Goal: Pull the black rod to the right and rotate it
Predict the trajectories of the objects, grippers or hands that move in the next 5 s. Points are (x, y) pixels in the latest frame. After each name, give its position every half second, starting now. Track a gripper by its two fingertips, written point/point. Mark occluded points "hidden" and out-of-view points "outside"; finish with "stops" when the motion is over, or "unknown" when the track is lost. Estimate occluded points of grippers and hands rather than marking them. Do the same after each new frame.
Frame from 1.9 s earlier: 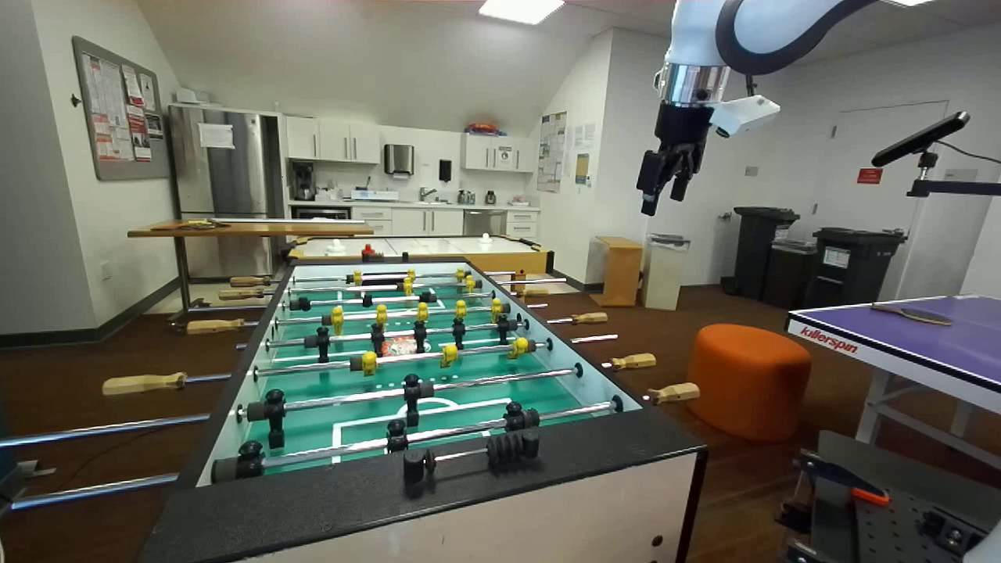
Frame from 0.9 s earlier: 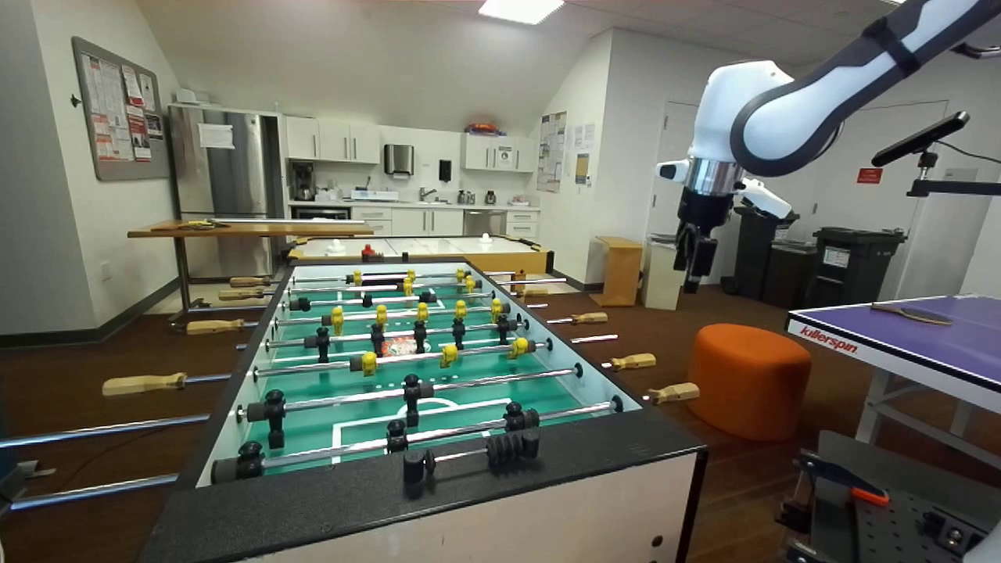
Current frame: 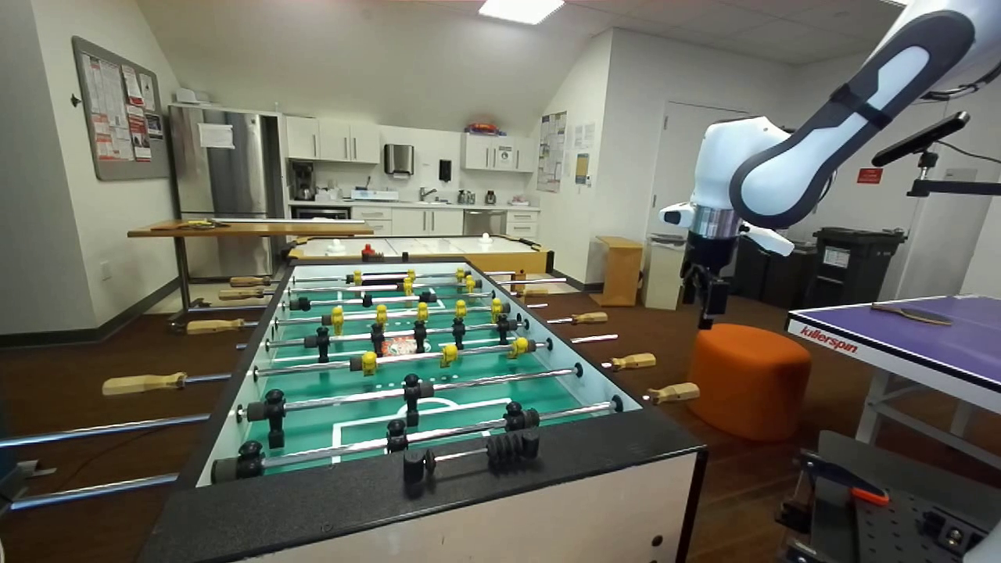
foosball rod with black players and wooden handle: (380, 444) (380, 444) (380, 444) (380, 444) (380, 444) (380, 444) (383, 444) (385, 443) (404, 440) (444, 434) (466, 432)
gripper: (686, 304)/(703, 327) (683, 326)/(709, 351) (686, 351)/(717, 375) (678, 353)/(709, 376) (662, 368)/(692, 391) (667, 380)/(696, 402) (668, 387)/(693, 407) (669, 391)/(682, 401) (680, 389)/(693, 399) (708, 385)/(721, 394) (720, 381)/(736, 391)

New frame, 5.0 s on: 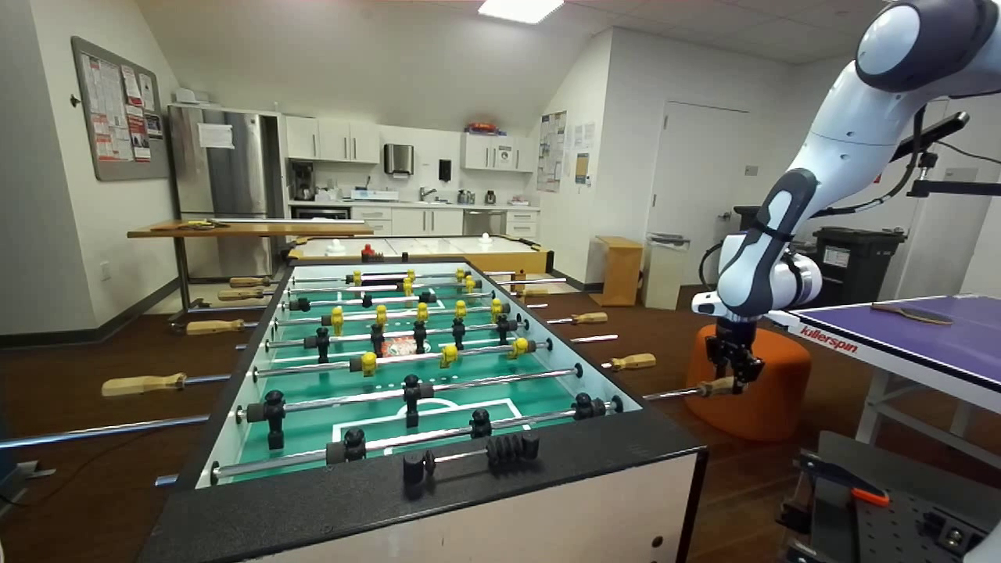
gripper: (720, 381)/(736, 391) (738, 362)/(769, 382) (738, 350)/(765, 376) (732, 362)/(754, 393) (720, 357)/(739, 388) (719, 359)/(739, 390) (708, 353)/(729, 384) (716, 372)/(739, 402) (720, 371)/(740, 398) (721, 379)/(732, 393) (721, 379)/(734, 392)

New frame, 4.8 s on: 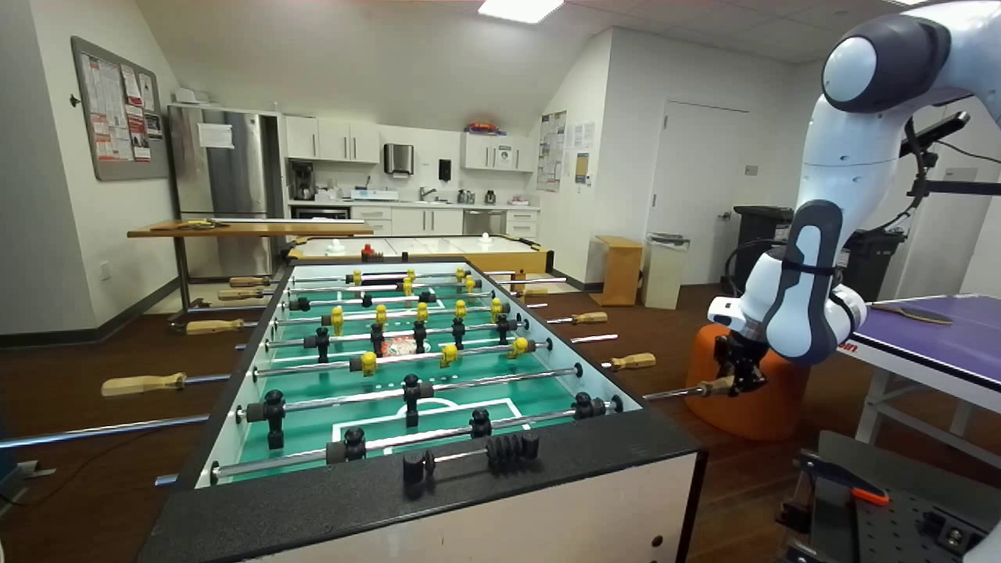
gripper: (721, 379)/(732, 393) (723, 374)/(737, 384) (719, 360)/(735, 365) (723, 350)/(752, 362) (711, 361)/(744, 385) (717, 369)/(749, 396) (710, 373)/(729, 391) (713, 383)/(726, 395) stops

